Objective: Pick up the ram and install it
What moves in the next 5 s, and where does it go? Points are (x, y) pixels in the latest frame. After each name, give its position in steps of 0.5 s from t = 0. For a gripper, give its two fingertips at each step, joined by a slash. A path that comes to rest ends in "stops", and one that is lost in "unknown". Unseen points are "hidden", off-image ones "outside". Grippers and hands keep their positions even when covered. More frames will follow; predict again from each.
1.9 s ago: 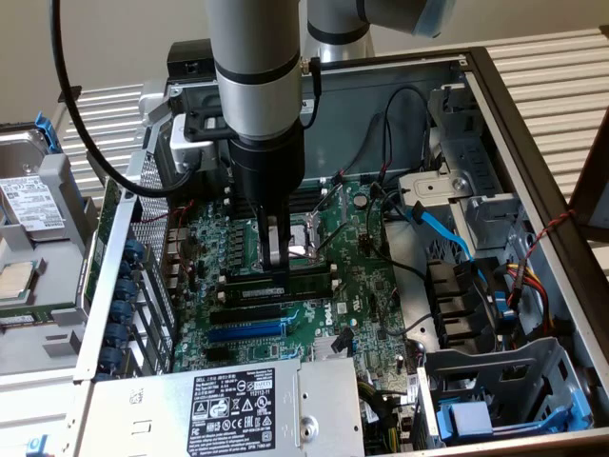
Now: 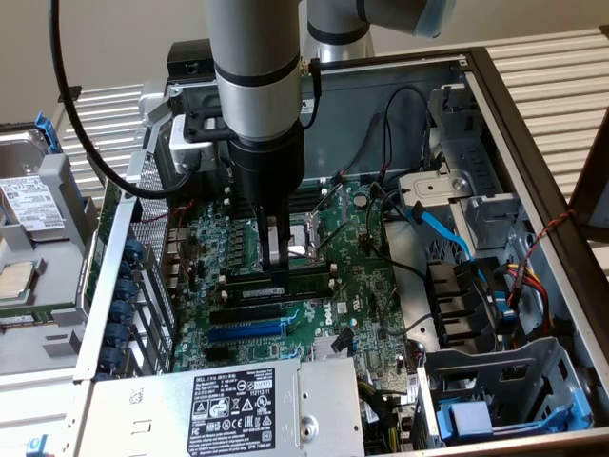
black robot gripper: (280, 284)/(280, 279) (279, 279)/(279, 275) (279, 275)/(279, 270) (278, 271)/(278, 266) stops

